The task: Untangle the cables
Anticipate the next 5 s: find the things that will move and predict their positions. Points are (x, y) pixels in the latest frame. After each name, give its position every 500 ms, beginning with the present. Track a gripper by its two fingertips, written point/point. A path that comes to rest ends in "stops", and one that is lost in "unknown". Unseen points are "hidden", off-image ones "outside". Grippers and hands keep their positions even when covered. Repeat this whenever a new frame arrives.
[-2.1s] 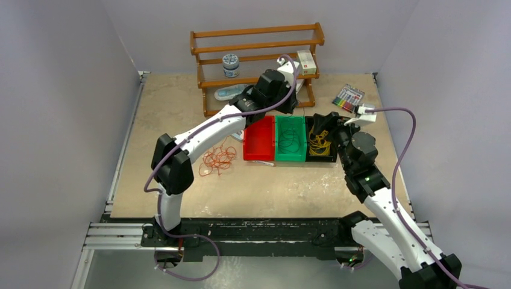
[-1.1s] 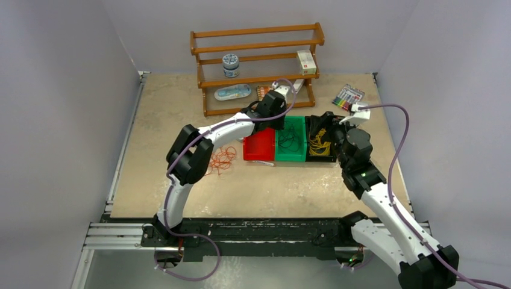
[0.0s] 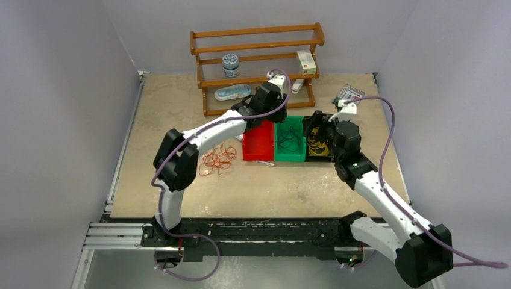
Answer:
robot's left gripper: (278, 113)/(286, 115) (254, 114)/(262, 115) (233, 134)/(241, 134) (224, 134)/(232, 134) (220, 133)/(228, 132) (218, 134)/(227, 134) (218, 135)/(226, 134) (218, 135)/(226, 134) (214, 140)/(223, 139) (209, 156)/(218, 155) (213, 158)/(221, 157)
robot's right gripper: (304, 119)/(323, 121) (293, 117)/(305, 117) (289, 119)/(296, 119) (291, 126)/(292, 126) (290, 121)/(294, 121) (292, 123)/(299, 122) (293, 128)/(298, 128) (292, 132)/(292, 132) (291, 120)/(297, 119) (292, 113)/(300, 112) (290, 115)/(298, 114)

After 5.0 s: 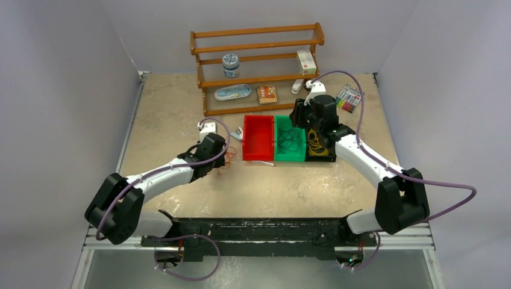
long orange cable: (219, 159) (220, 156) (220, 151) (218, 149) (217, 145) (215, 141) (214, 140) (214, 137) (227, 138) (224, 143) (224, 145)
short orange cable: (217, 160) (219, 159) (218, 155) (217, 154) (214, 150) (212, 147) (209, 147) (203, 146) (220, 149) (221, 151) (222, 154)
robot's left gripper: (213, 158)/(221, 157) (216, 157)/(216, 157) (213, 145)/(214, 145) (212, 145)/(213, 145) (208, 138)/(209, 137) (208, 137)/(209, 137) (205, 137)/(205, 137) (186, 139)/(188, 138) (180, 144)/(193, 138) (204, 132)/(216, 131) (216, 128)/(228, 130)
robot's right gripper: (290, 115)/(299, 114) (289, 115)/(297, 113) (263, 121)/(271, 115) (234, 142)/(240, 134) (228, 146)/(234, 139) (222, 144)/(228, 139) (225, 143)/(225, 143) (237, 128)/(237, 128) (239, 117)/(239, 117) (224, 116)/(224, 116) (221, 119)/(221, 119)

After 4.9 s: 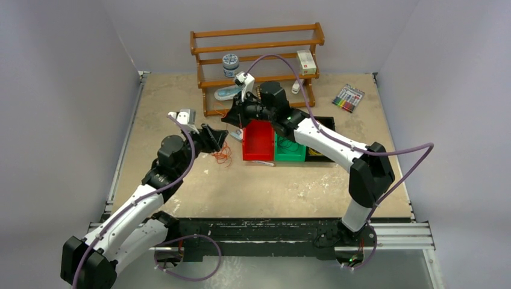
long orange cable: (224, 144) (224, 146) (235, 138) (241, 131) (241, 130) (241, 131) (241, 129) (242, 125) (246, 119) (256, 117) (270, 121)
short orange cable: (222, 153) (221, 155) (230, 154) (233, 153) (234, 152) (234, 152) (230, 152) (224, 151) (211, 146) stops
robot's left gripper: (214, 129)/(226, 131) (224, 128)/(234, 130) (231, 137)/(234, 138) (226, 153)/(228, 153) (220, 147)/(227, 148) (226, 146)/(239, 149) (230, 146)/(240, 148) (219, 151)/(219, 151) (206, 153)/(207, 153) stops
robot's right gripper: (222, 119)/(222, 119) (220, 122)/(220, 122) (236, 110)/(236, 110) (252, 89)/(252, 89) (253, 91)/(253, 91) (252, 92)/(252, 92) (252, 95)/(252, 95) (263, 85)/(263, 85) (290, 73)/(290, 73) (324, 67)/(324, 67) (364, 65)/(364, 65)

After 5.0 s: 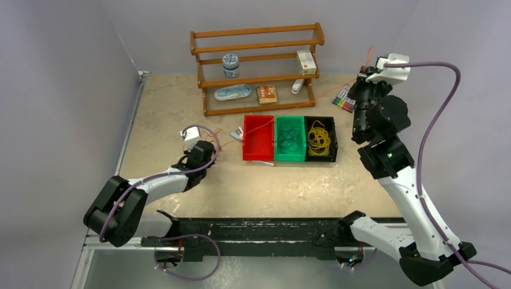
long orange cable: (271, 121) (295, 136) (312, 125) (354, 113) (398, 97) (358, 116) (333, 122) (310, 119) (289, 114) (276, 107) (264, 100)
short orange cable: (212, 144) (217, 151) (200, 151) (193, 149) (195, 144) (197, 146) (198, 149) stops
robot's left gripper: (204, 156)/(205, 156) (195, 156)/(196, 155) (176, 154)/(176, 153) (177, 148)/(177, 148) (192, 145)/(192, 144) (181, 153)/(193, 146) (183, 144)/(196, 137) (200, 126)/(212, 123) (217, 115)/(228, 116) stops
robot's right gripper: (365, 65)/(365, 65) (401, 68)/(401, 68) (416, 72)/(416, 72) (458, 83)/(458, 83) (410, 63)/(410, 63) (393, 61)/(393, 61) (353, 53)/(353, 53) (339, 45)/(339, 45) (298, 43)/(298, 43) (277, 38)/(277, 38) (271, 34)/(271, 34)

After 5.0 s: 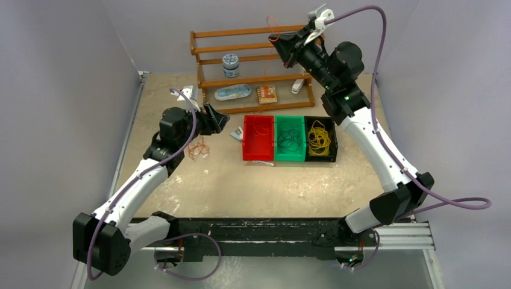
long orange cable: (263, 100) (260, 119) (259, 123) (260, 128) (260, 128) (258, 128) (256, 132) (259, 133) (259, 136) stops
robot's left gripper: (217, 117)/(228, 116) (216, 120)/(227, 119) (220, 120)/(231, 119) (221, 122)/(232, 121) (223, 124)/(233, 123) stops
robot's right gripper: (271, 35)/(271, 35) (267, 60)/(267, 60) (265, 79)/(265, 79) (270, 97)/(270, 97) (283, 98)/(283, 98) (268, 106)/(268, 106) (265, 119)/(265, 119) (277, 117)/(277, 117) (268, 123)/(268, 123) (258, 130)/(258, 130) (258, 134)/(259, 133)

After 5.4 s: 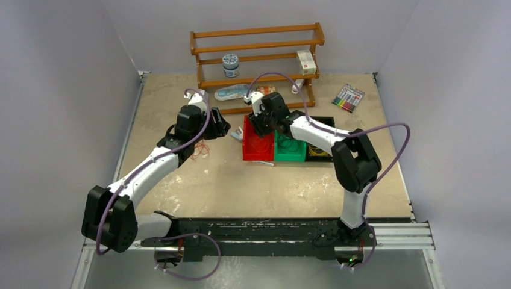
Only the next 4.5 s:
short orange cable: (198, 150) (198, 150) (198, 150) (198, 150) (198, 150) (198, 142) (211, 133) stops
robot's left gripper: (218, 127)/(229, 125) (196, 133)/(208, 129) (183, 147)/(193, 142) (188, 144)/(190, 143) (186, 148)/(190, 146) (184, 136)/(185, 135) (195, 112)/(196, 112) (204, 109)/(204, 109) stops
robot's right gripper: (255, 132)/(261, 126) (256, 119)/(266, 112) (256, 121)/(265, 114) (255, 122)/(265, 114) (255, 122)/(264, 115) (255, 125)/(265, 118) (241, 121)/(252, 112) (223, 124)/(231, 114) (215, 123)/(221, 118) (223, 126)/(224, 126)

